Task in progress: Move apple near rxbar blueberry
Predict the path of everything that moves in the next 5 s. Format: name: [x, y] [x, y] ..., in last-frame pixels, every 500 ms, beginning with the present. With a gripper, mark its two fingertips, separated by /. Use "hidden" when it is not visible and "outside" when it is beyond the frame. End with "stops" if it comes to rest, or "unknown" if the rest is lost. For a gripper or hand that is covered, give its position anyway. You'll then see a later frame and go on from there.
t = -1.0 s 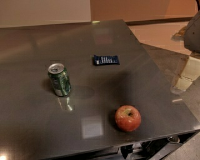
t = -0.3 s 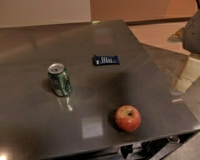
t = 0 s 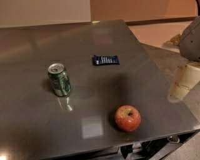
red apple: [128, 118] [128, 118] [128, 118] [128, 118] [128, 118] [128, 118] [128, 117] [127, 108] [125, 89] [121, 74] [118, 67]
robot gripper: [162, 46]/[172, 101] [149, 60]/[163, 117] [138, 70]/[154, 129] [129, 78]/[144, 138] [120, 86]/[135, 148] [119, 93]/[134, 144] [120, 99]/[131, 135] [120, 96]/[128, 122] [120, 78]/[125, 101] [118, 65]/[120, 85] [115, 58]/[117, 77]

